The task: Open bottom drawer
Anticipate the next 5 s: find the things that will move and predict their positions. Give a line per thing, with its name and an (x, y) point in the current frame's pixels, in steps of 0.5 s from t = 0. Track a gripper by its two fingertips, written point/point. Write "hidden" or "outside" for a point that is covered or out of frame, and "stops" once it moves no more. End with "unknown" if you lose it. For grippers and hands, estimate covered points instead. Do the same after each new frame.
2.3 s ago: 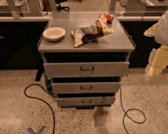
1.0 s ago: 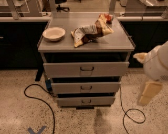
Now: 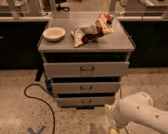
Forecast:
white gripper with yellow fingers: (105, 105)/(111, 133) (104, 117)/(110, 133) (104, 121)/(109, 133) (105, 120)/(108, 133) (107, 116)/(108, 133) (112, 108)/(108, 132) (115, 103)/(109, 128) (115, 100)/(110, 124) (114, 98)/(108, 119) (115, 95)/(108, 115) (115, 94)/(107, 113)

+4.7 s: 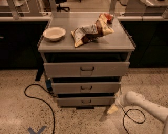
white gripper with yellow fingers: (115, 94)/(108, 113) (113, 96)/(106, 115) (108, 102)/(103, 120) (108, 104)/(103, 122) (107, 103)/(101, 120) (105, 98)/(99, 116) (103, 94)/(98, 112) (103, 94)/(97, 112) (101, 94)/(94, 111) (100, 94)/(94, 110) (99, 95)/(94, 106)

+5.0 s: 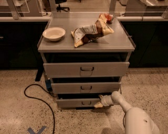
grey drawer with black handle: (86, 102) (86, 103) (86, 104) (86, 105) (86, 106) (86, 107) (86, 107) (86, 109) (86, 110) stops
white gripper with yellow fingers: (99, 95)/(94, 106) (98, 98)/(95, 106) (97, 101)/(96, 106) (97, 102)/(96, 107) (96, 105)/(96, 109) (97, 105)/(96, 110) (97, 105)/(97, 109) (98, 110)/(97, 114) (98, 112)/(97, 116) (99, 114)/(98, 118) (99, 114)/(98, 119)

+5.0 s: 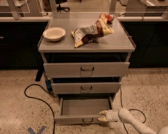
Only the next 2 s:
grey drawer with black handle: (86, 111) (86, 113) (86, 114) (86, 115) (86, 115)
white gripper with yellow fingers: (99, 114)/(98, 119) (99, 117)/(98, 122) (100, 119)/(99, 124) (100, 121)/(99, 126) (101, 121)/(100, 127)

